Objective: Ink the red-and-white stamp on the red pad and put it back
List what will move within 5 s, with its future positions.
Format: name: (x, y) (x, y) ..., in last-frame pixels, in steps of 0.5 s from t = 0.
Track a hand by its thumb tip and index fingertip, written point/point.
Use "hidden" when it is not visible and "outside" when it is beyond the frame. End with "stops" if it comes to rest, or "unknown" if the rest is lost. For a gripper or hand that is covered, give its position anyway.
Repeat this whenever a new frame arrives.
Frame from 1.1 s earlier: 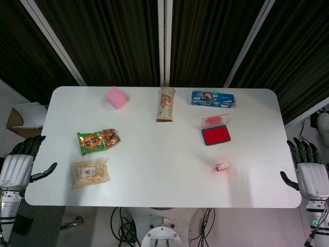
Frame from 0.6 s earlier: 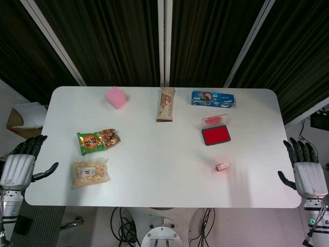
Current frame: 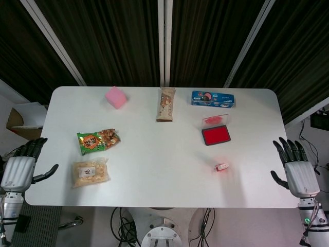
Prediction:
red-and-white stamp: (222, 167) (222, 167) (222, 167) (222, 167) (222, 167) (222, 167) (222, 167) (222, 165) (223, 157) (225, 138) (222, 136)
left robot hand: (58, 165)/(47, 138) (58, 166)/(48, 140) (55, 167)/(44, 142) (53, 167)/(43, 142) (52, 167)/(41, 142) (51, 167)/(40, 142) (50, 167)/(39, 142) (49, 167)/(38, 142) stops
right robot hand: (271, 171)/(273, 141) (254, 175)/(248, 147) (236, 172)/(227, 148) (228, 171)/(222, 156) (224, 170)/(220, 160) (223, 169)/(220, 163) (222, 169)/(220, 163) (222, 167)/(221, 162) (223, 159)/(222, 154) (223, 141)/(224, 135) (221, 138)/(221, 132)
human hand: outside outside (6, 113)/(9, 115) (19, 94)/(27, 95) (21, 106)/(29, 106) (21, 109)/(30, 109) (18, 102)/(26, 102) (19, 99)/(28, 100) (21, 104)/(29, 105) (23, 116)/(29, 116) (22, 108)/(27, 108)

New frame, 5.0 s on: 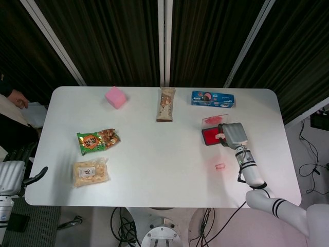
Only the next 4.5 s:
red-and-white stamp: (222, 136) (220, 134) (220, 133) (219, 131) (224, 150) (226, 163) (224, 164) (223, 165) stops
right robot hand: (221, 138)/(221, 132) (219, 136)/(219, 130) (218, 136)/(218, 129) (217, 134)/(217, 127) (224, 153)/(223, 146) (225, 165)/(225, 159) (223, 167)/(223, 161) (222, 167)/(221, 162) (222, 168)/(221, 162) (226, 170)/(221, 152)
human hand: (22, 108)/(27, 108) (24, 100)/(29, 101) (22, 96)/(26, 98) (22, 98)/(26, 99) (21, 109)/(26, 109) (22, 113)/(27, 113) (22, 112)/(27, 112) (23, 112)/(29, 113) (22, 119)/(25, 117) (14, 123)/(20, 122)

